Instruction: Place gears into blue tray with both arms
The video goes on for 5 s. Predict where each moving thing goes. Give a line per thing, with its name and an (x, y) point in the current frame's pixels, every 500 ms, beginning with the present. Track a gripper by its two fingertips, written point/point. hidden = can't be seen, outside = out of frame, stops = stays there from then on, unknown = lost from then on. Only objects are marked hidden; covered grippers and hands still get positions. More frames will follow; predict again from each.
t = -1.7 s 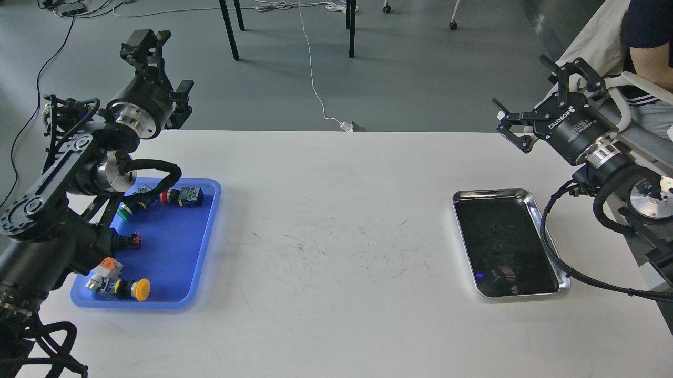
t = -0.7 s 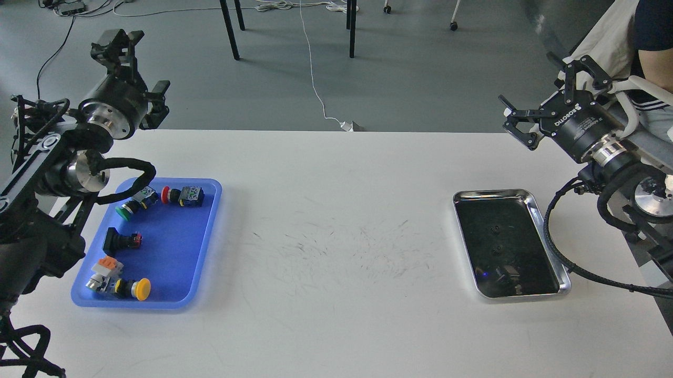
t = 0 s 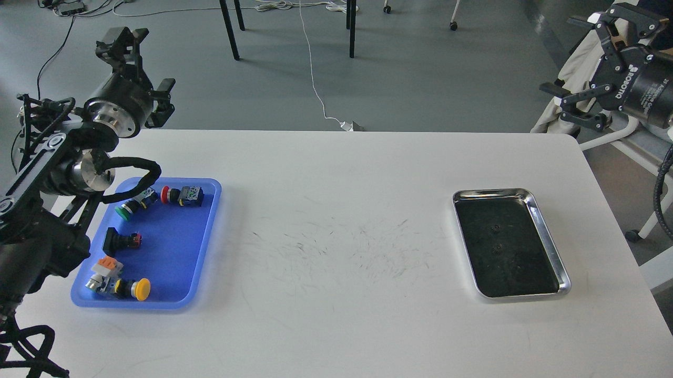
robot's left gripper: (142, 32)/(169, 78) (141, 29)/(168, 75) (136, 25)/(165, 71) (120, 18)/(151, 65) (118, 17)/(149, 64) (116, 17)/(147, 64) (109, 16)/(141, 62) (108, 15)/(140, 62) (109, 16)/(141, 62) (104, 12)/(137, 58) (103, 13)/(136, 59)
robot's right gripper: (567, 25)/(545, 85) (529, 163)/(563, 186) (509, 199)/(552, 201) (491, 213)/(529, 209) (484, 225)/(517, 220) (495, 223)/(501, 222) (500, 218)/(500, 218) (488, 203)/(529, 201) (505, 178)/(549, 178) (518, 184)/(562, 185) (497, 217)/(537, 216)

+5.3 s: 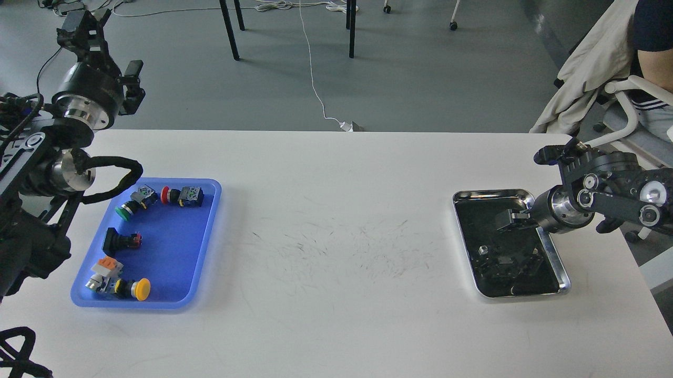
small black gear: (494, 225) (494, 225) (494, 224) (450, 219) (339, 211) (308, 216) (302, 245) (302, 259) stops
robot's left gripper: (103, 13)/(136, 60) (100, 16)/(133, 62) (101, 16)/(134, 62) (99, 16)/(132, 62) (100, 19)/(133, 64) (98, 18)/(131, 64) (98, 19)/(131, 64) (98, 19)/(131, 64) (97, 18)/(130, 63) (90, 7)/(121, 55) (206, 33)/(209, 77)
robot's right gripper: (503, 226)/(542, 225) (494, 224)/(531, 223) (504, 224)/(511, 224) (499, 219)/(500, 219) (364, 186)/(364, 186) (309, 210)/(310, 210) (292, 241)/(294, 242) (294, 248)/(315, 256) (290, 233)/(325, 247) (269, 134)/(301, 162) (516, 27)/(506, 82)

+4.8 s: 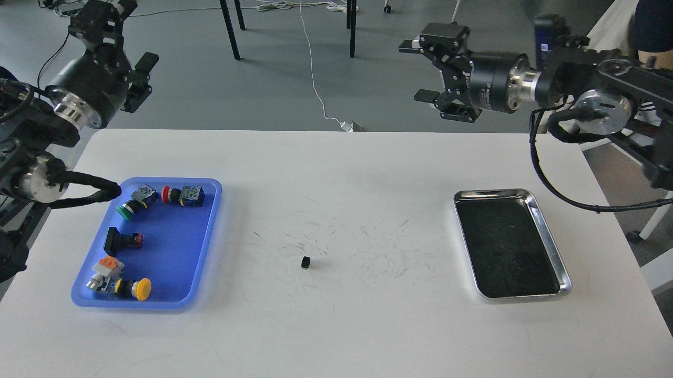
small black gear: (305, 261) (305, 261) hidden (305, 261) (305, 261) (302, 235) (220, 200) (176, 206) (169, 225) (167, 225) (164, 217)
robot's left gripper: (138, 6)/(158, 56) (307, 164)/(280, 170) (337, 266)/(308, 238) (320, 269)/(298, 248) (314, 266)/(302, 255) (307, 240)/(305, 238) (219, 177)/(217, 176) (167, 198)/(165, 199) (169, 223)/(165, 226) (169, 219)/(153, 235) (168, 207)/(146, 229)
robot's right gripper: (417, 43)/(427, 90) (649, 49)/(607, 101) (635, 113)/(591, 147) (615, 122)/(574, 155) (615, 121)/(573, 154) stops

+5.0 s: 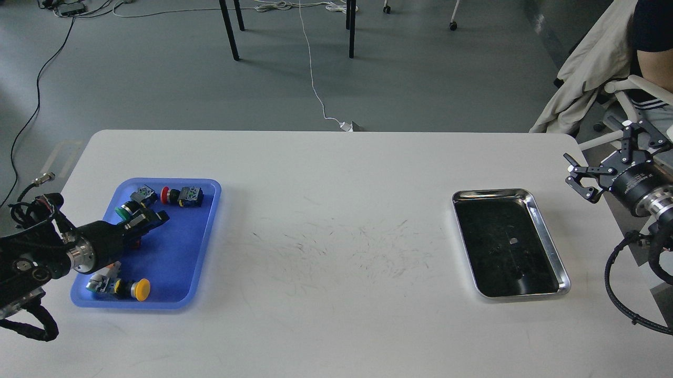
small black gear: (164, 217) (164, 218) (165, 217) (164, 219) (166, 219) (168, 219) (171, 222) (182, 223) (188, 223) stops
robot's left gripper: (169, 207)/(146, 229) (169, 208)/(146, 231) (167, 212)/(158, 222) (169, 209)/(145, 232) (170, 209)/(147, 232) (173, 209)/(149, 232) (172, 211)/(158, 226) (172, 208)/(149, 231) (165, 173)/(144, 197) (191, 55)/(195, 96) (174, 38)/(196, 82)
robot's right gripper: (610, 119)/(569, 152) (611, 118)/(569, 152) (611, 118)/(569, 151) (611, 118)/(569, 151) (611, 116)/(569, 150) (611, 117)/(570, 150) (611, 116)/(570, 150) (611, 116)/(569, 150) (609, 115)/(567, 149) (618, 92)/(573, 129) (512, 68)/(510, 116)

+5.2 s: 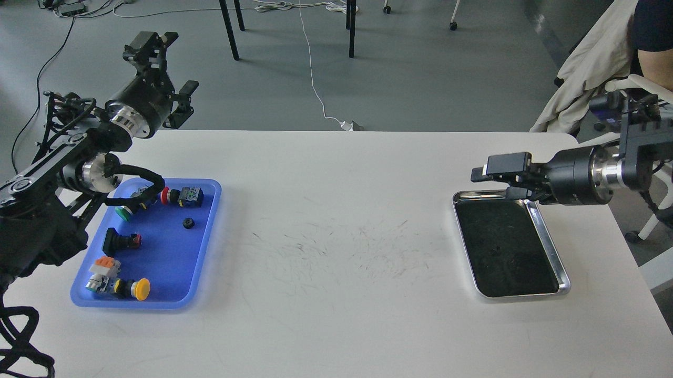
small black gear: (496, 249) (496, 249) (496, 249) (491, 251) (454, 205) (306, 218) (302, 217) (295, 248) (302, 250) (309, 252) (310, 252)
robot's right gripper: (475, 144)/(500, 170) (481, 238)/(520, 236) (477, 249)/(514, 247) (493, 251)/(493, 251) (466, 213)/(467, 213) (310, 215)/(310, 215) (303, 218)/(304, 219) (294, 248)/(296, 249) (299, 247)/(324, 258) (283, 211)/(317, 230) (328, 99)/(350, 136)

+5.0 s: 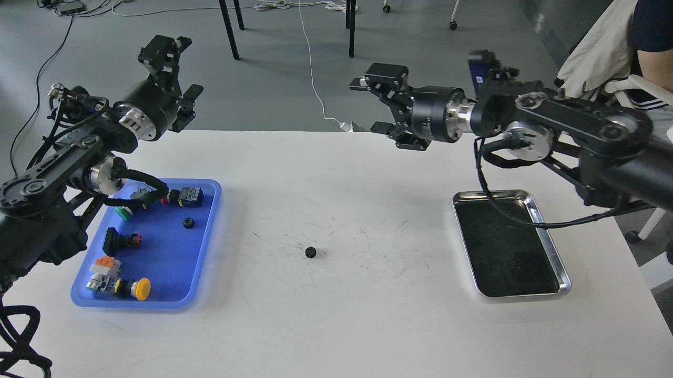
small black gear: (310, 252) (310, 252) (310, 252) hidden (308, 246) (297, 215) (212, 204) (176, 231) (174, 235) stops
robot's left gripper: (184, 42)/(198, 86) (245, 97)/(227, 127) (341, 213)/(307, 190) (330, 249)/(301, 222) (327, 251)/(314, 239) (306, 249)/(304, 248) (203, 167)/(201, 165) (178, 229)/(175, 228) (187, 236)/(151, 227) (158, 169)/(122, 175) (153, 77)/(164, 117)
robot's right gripper: (336, 93)/(357, 131) (656, 56)/(605, 97) outside/(637, 134) outside/(637, 130) outside/(644, 132) outside/(639, 127) outside/(639, 109) (652, 96)/(599, 124) (633, 94)/(583, 123) (576, 57)/(530, 93) (522, 49)/(477, 93)

